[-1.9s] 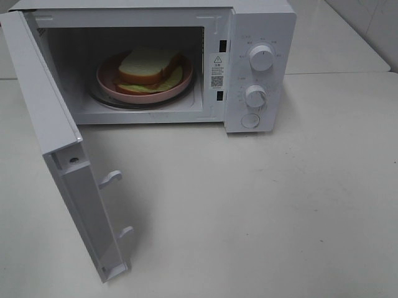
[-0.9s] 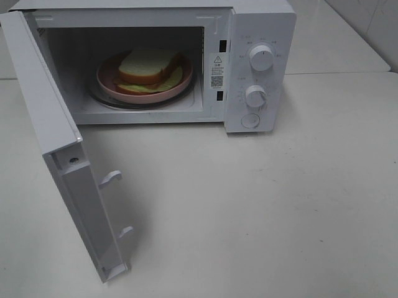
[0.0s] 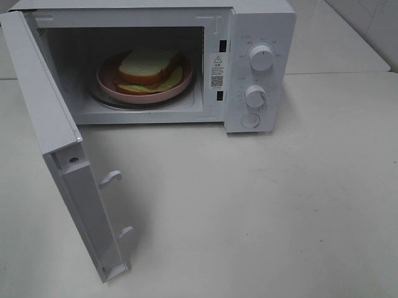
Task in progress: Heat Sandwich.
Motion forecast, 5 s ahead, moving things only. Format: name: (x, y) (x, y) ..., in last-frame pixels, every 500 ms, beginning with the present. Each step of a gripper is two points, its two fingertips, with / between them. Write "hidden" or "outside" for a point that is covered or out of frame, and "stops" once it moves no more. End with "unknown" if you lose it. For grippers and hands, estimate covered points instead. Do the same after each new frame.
white microwave door: (63, 144) (63, 144) (63, 144) (79, 132) (109, 103) (121, 80) (121, 76) stops
left gripper: outside outside outside (39, 91)/(43, 96) (97, 95)/(101, 99) (144, 76)/(150, 76) (166, 65)/(172, 66) (166, 65)/(172, 65) (193, 64)/(199, 66) (219, 64)/(225, 67) (228, 81)/(234, 85)

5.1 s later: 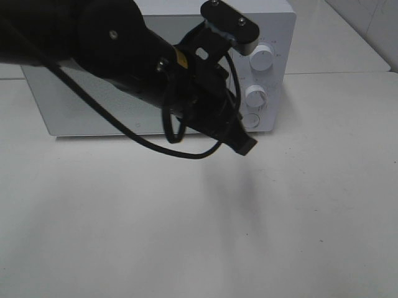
left gripper: (224, 92)/(229, 97) (78, 76)/(84, 81) outside outside outside outside outside outside outside outside outside

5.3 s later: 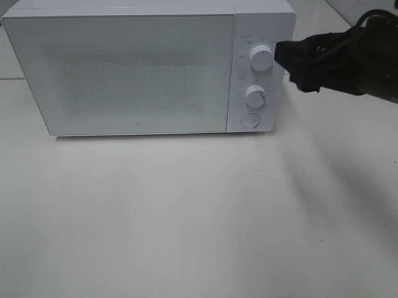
right gripper: (277, 52)/(284, 45) (224, 88)/(270, 72) (242, 98)/(287, 92) (229, 103)/(275, 99) (233, 98)/(276, 96) (237, 93)/(277, 93) (237, 94)/(275, 94) (237, 95)/(272, 95) (242, 96)/(268, 96) (246, 92)/(265, 99) (249, 88)/(262, 104)

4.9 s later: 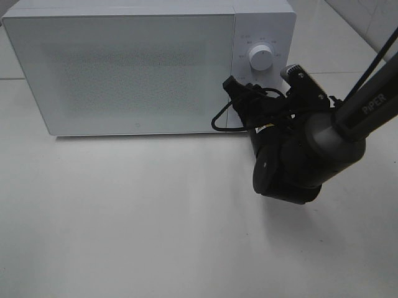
right gripper: (248, 89)/(263, 103) (255, 86)/(256, 107) (258, 86)/(252, 106) (257, 88)/(252, 110) (256, 97)/(256, 120) (262, 109)/(264, 131) (265, 109)/(282, 113) (264, 121)/(277, 117) (326, 112)/(335, 107) outside outside

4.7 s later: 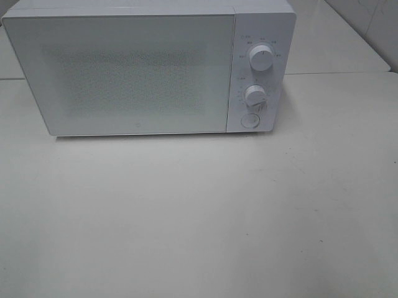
right gripper: outside outside outside outside outside outside outside outside (370, 34)/(374, 27) (315, 70)/(320, 65) (269, 108)/(274, 105)

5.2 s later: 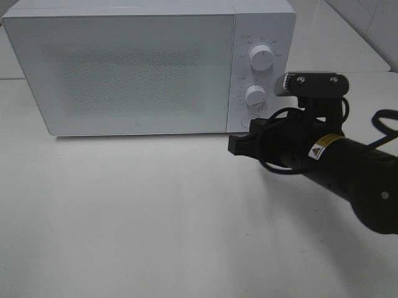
white microwave door: (121, 73) (121, 73) (121, 73) (121, 73) (121, 73) (121, 73) (121, 73) (121, 73) (121, 73) (114, 102) (81, 132)
right gripper: (252, 124)/(257, 122) (246, 132)/(251, 131) (240, 129)/(245, 129) (242, 127)/(247, 128) (246, 125)/(249, 128) (249, 122)/(250, 127) (250, 120)/(251, 125) (250, 118)/(250, 123) stops

